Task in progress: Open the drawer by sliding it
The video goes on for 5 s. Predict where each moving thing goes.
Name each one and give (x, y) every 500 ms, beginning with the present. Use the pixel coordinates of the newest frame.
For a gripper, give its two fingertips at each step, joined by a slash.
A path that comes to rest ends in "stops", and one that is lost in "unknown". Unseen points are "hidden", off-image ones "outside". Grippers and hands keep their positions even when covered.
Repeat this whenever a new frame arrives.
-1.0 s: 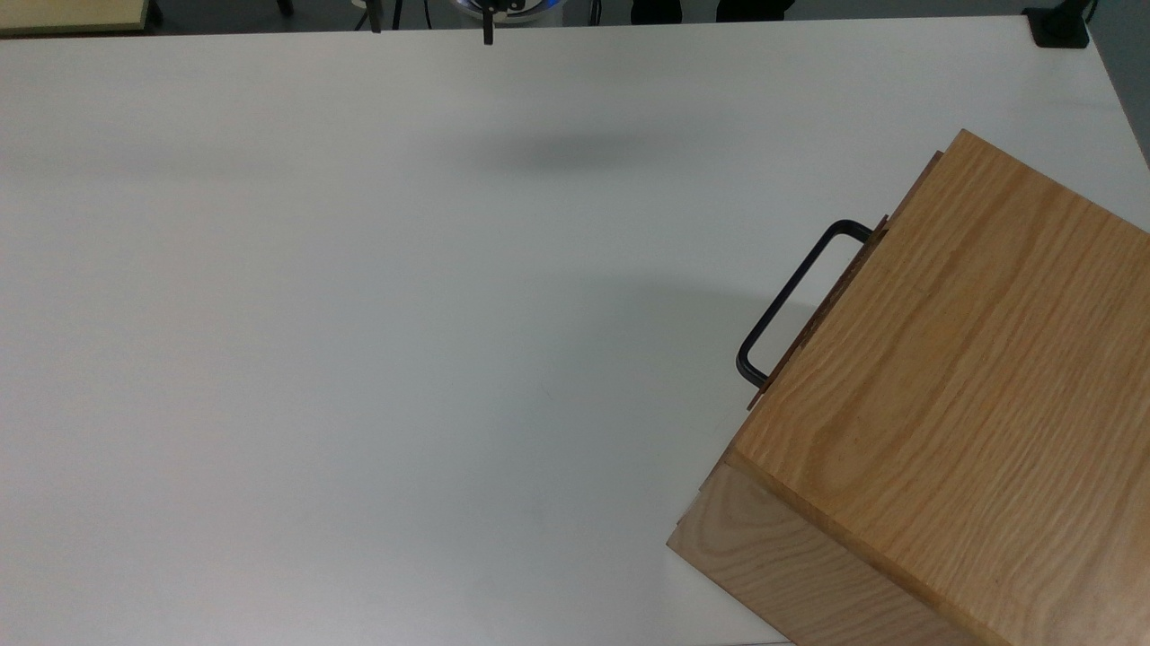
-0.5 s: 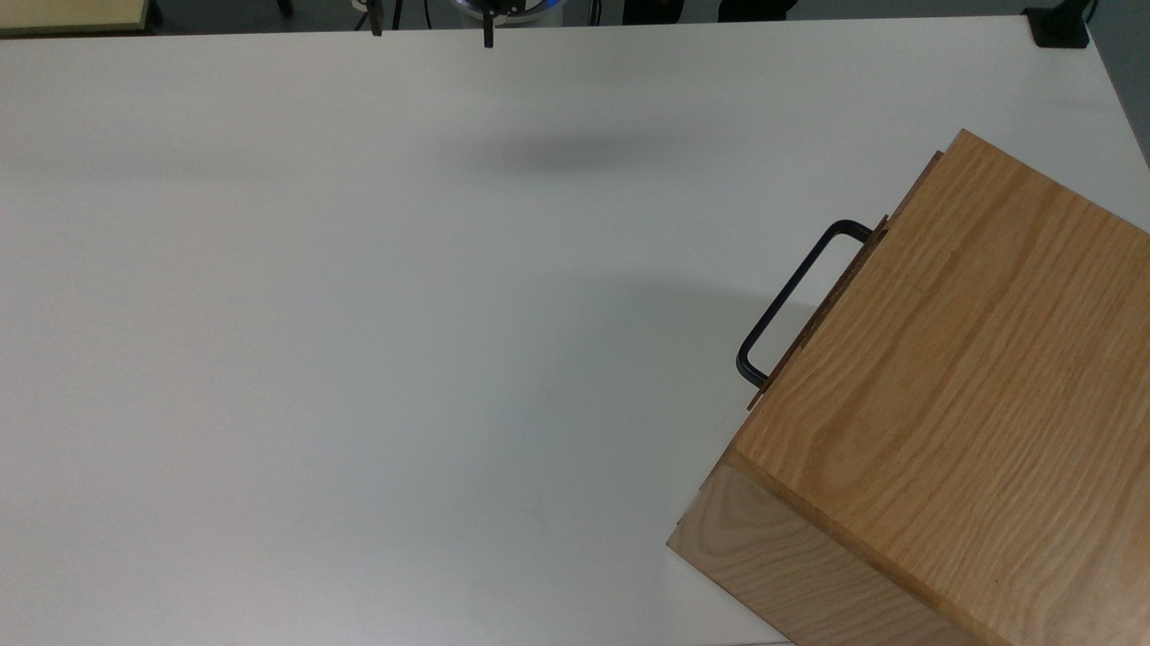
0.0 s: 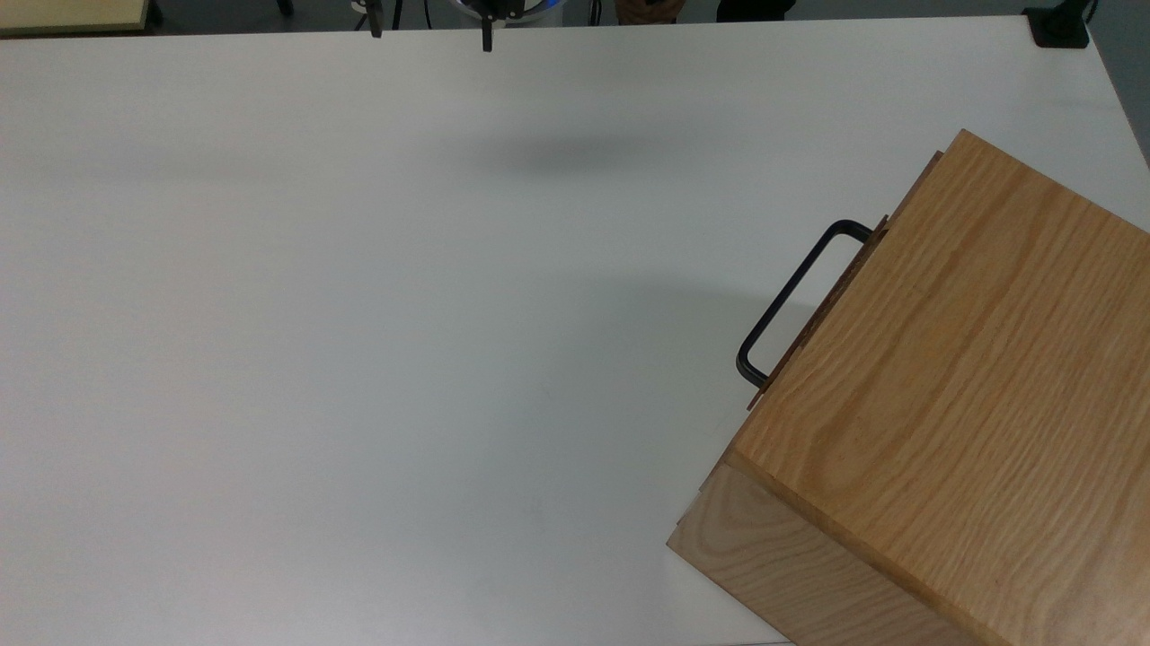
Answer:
gripper: (384, 30)/(484, 43) (396, 45)/(490, 72) (466, 120)/(552, 150) (586, 184)/(670, 212) (664, 252)/(749, 274) (725, 266)/(815, 280) (761, 300)/(816, 306) (781, 308)/(797, 310) (794, 301)/(821, 304) (800, 302)/(817, 304) (794, 298)/(808, 300)

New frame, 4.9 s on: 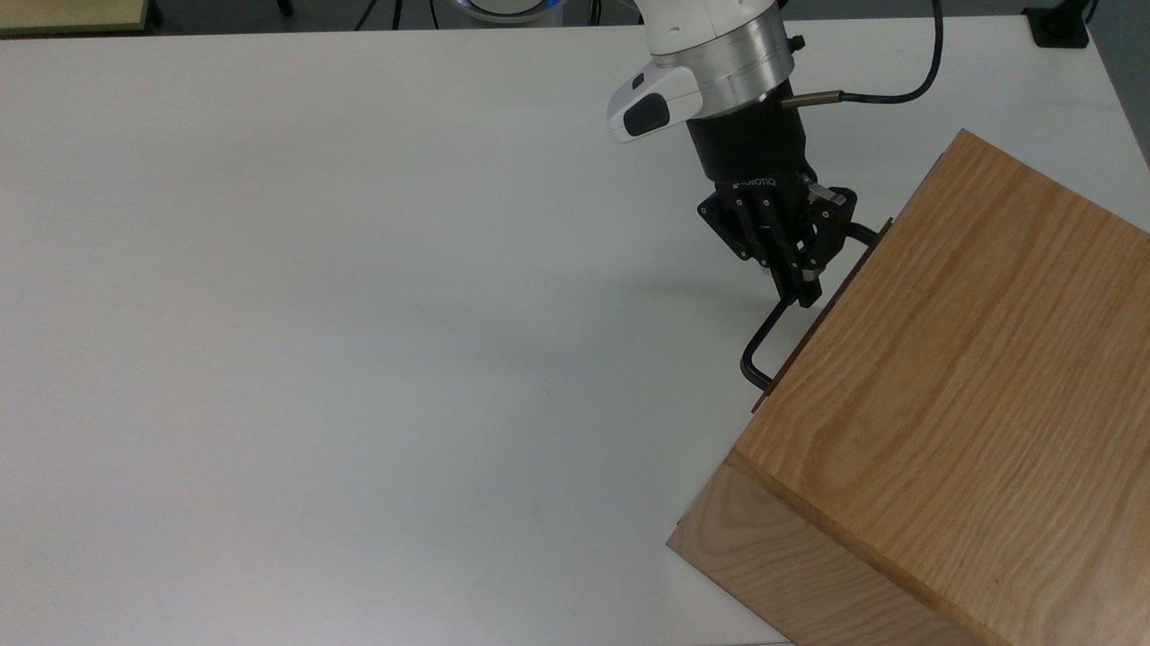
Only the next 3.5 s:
wooden drawer with black handle: (943, 398) (886, 362) (792, 303) (732, 265) stops
gripper: (798, 300)/(812, 302) (743, 269)/(757, 271) (638, 200)/(649, 203) (569, 164)/(583, 171) (516, 89)/(572, 118) outside/(476, 35) outside outside

